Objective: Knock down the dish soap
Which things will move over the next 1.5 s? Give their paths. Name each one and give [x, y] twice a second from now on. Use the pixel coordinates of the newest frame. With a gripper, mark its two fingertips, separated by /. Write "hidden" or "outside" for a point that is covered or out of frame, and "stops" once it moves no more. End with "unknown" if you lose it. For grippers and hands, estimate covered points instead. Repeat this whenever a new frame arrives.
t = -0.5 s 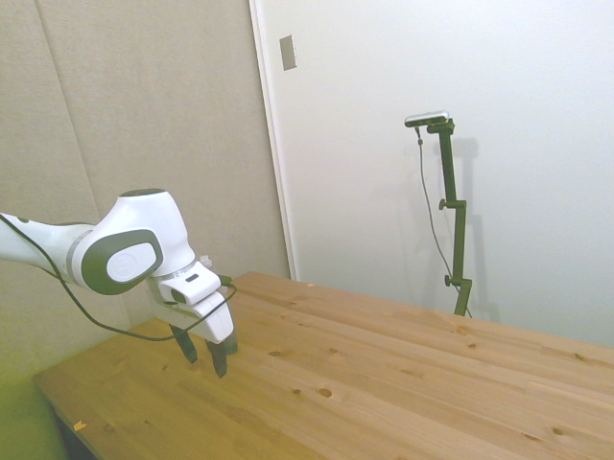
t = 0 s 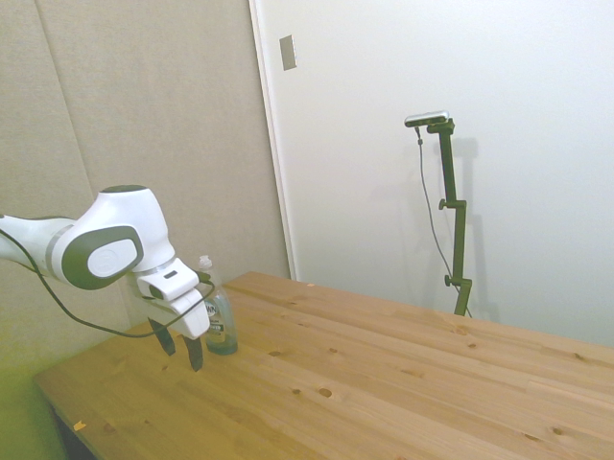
robot gripper: [171, 354]/[197, 369] [161, 326]/[176, 335] [182, 322]/[188, 327] [201, 308]/[202, 311]

